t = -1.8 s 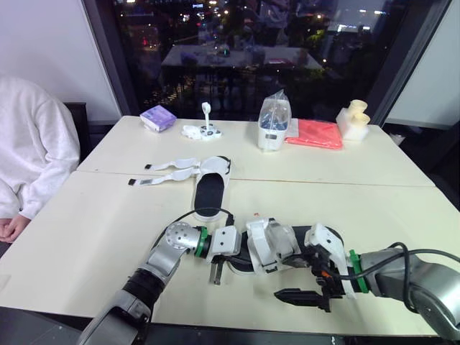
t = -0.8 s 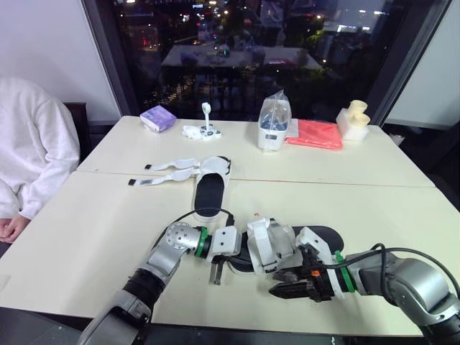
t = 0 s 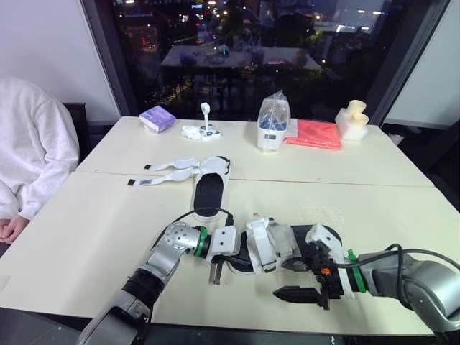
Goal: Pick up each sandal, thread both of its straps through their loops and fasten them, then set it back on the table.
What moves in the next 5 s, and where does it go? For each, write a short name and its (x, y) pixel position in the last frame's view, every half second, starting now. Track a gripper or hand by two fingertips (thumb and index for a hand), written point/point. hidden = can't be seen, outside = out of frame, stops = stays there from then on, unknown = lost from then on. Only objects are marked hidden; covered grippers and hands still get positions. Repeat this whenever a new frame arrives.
right gripper: (280, 265)/(273, 293) (274, 266)/(264, 291) (272, 263)/(264, 293) (271, 272)/(268, 283) (274, 305)/(273, 310) (284, 319)/(286, 324) (266, 257)/(268, 262) (263, 228)/(258, 241) (257, 220)/(251, 235) (246, 220)/(248, 227) (242, 214)/(245, 220)

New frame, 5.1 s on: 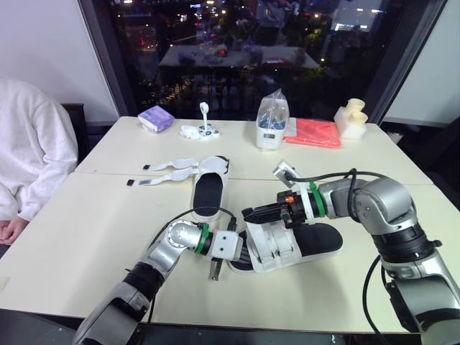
white sandal with black insole: (282, 247) (282, 247) (285, 250) (288, 250) (287, 249) (278, 244) (273, 241) (280, 235) (300, 219) (320, 202) (328, 196)
left gripper: (259, 257)/(258, 263) (260, 258)/(259, 264) (262, 260)/(261, 266) (266, 261)/(264, 267) (263, 257)/(261, 263) (242, 247)/(241, 251) (228, 234)/(227, 237) (226, 222)/(225, 224) (226, 217)/(225, 220) (226, 213)/(226, 215) (219, 196)/(220, 202)
right gripper: (241, 212)/(244, 219) (245, 213)/(247, 218) (257, 212)/(252, 226) (269, 196)/(262, 215) (292, 181)/(287, 205) (280, 203)/(281, 224) (265, 222)/(269, 236) (262, 221)/(267, 228) (285, 201)/(288, 208) (308, 181)/(310, 188) (311, 180)/(307, 194)

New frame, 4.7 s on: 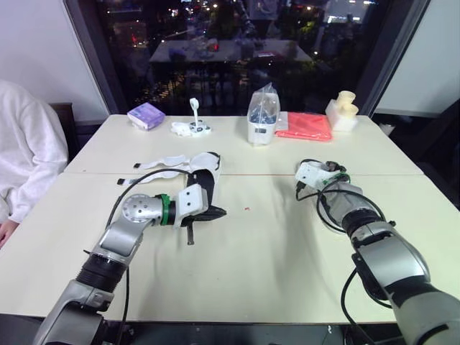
white sandal with black insole: (196, 180) (196, 180) (196, 180) (196, 180) (198, 179) (218, 193) (238, 206) (241, 224) (240, 233) (237, 239) (236, 239)
left gripper: (226, 211)/(226, 213) (215, 186)/(217, 194) (206, 164)/(209, 177) (206, 155)/(208, 170) (207, 159)/(208, 166) (227, 174)/(226, 180) (246, 190)/(244, 193) (251, 209)/(249, 213) (251, 220)/(247, 225) (248, 223)/(240, 238) (226, 194)/(221, 221)
right gripper: (317, 173)/(318, 180) (308, 184)/(299, 203) (299, 192)/(283, 221) (295, 191)/(277, 218) (295, 189)/(278, 216) (300, 186)/(282, 213) (305, 183)/(285, 210) (304, 181)/(285, 208) (303, 181)/(285, 208) (303, 181)/(284, 209) (301, 186)/(284, 213)
human hand: (0, 237)/(0, 247) (0, 236)/(0, 245) (1, 234)/(1, 243) (2, 231)/(1, 239) (2, 229)/(1, 238) stops

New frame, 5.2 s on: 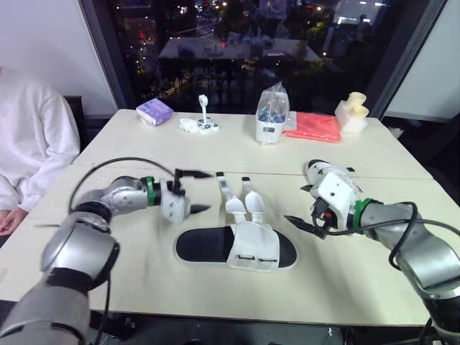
white sandal with black insole: (236, 239) (234, 239) (236, 239) (236, 239) (236, 239) (235, 240) (234, 241) (232, 247) stops
left gripper: (213, 176)/(211, 207) (196, 175)/(208, 196) (212, 197)/(218, 204) (228, 198)/(232, 197) (236, 200)/(240, 198) (239, 210)/(242, 211) (242, 221)/(243, 223) (241, 261)/(226, 279) (222, 222)/(209, 256) (209, 270)/(206, 297) (219, 288)/(220, 304)
right gripper: (300, 188)/(284, 216) (291, 224)/(290, 226) (276, 241)/(275, 245) (269, 248)/(269, 253) stops
human hand: (5, 224)/(3, 233) (1, 231)/(1, 239) (3, 228)/(2, 237) (3, 228)/(2, 237) (2, 229)/(1, 238) (2, 231)/(1, 240) stops

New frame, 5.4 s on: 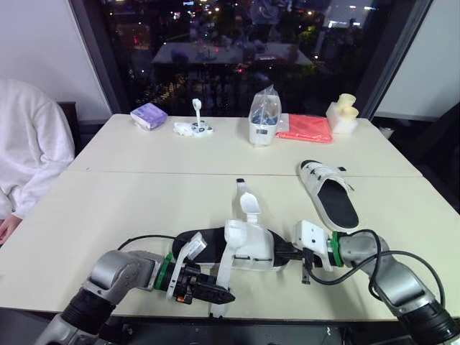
white sandal with black insole: (232, 248) (234, 239) (235, 238) (235, 238) (235, 238) (235, 238) (235, 239) (236, 239) (237, 240) stops
left gripper: (231, 290)/(235, 298) (231, 240)/(233, 241) (242, 229)/(244, 230) (249, 224)/(251, 224) (251, 226)/(253, 227) (251, 229)/(253, 230) (248, 240)/(250, 243) (239, 253)/(239, 263) (220, 256)/(217, 281) (234, 260)/(235, 281) (240, 269)/(242, 283)

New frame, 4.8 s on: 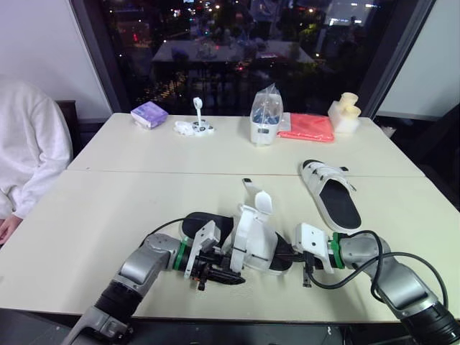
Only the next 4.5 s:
white sandal with black insole: (240, 239) (241, 239) (238, 239) (239, 239) (241, 238) (242, 234) (242, 234) (242, 234) (234, 244) (230, 247)
left gripper: (241, 262)/(246, 281) (239, 279)/(237, 286) (244, 262)/(242, 266) (251, 247)/(250, 250) (257, 234)/(259, 236) (265, 198)/(268, 198) (237, 199)/(240, 209) (232, 222)/(233, 228) (231, 253)/(230, 257) (212, 227)/(212, 230)

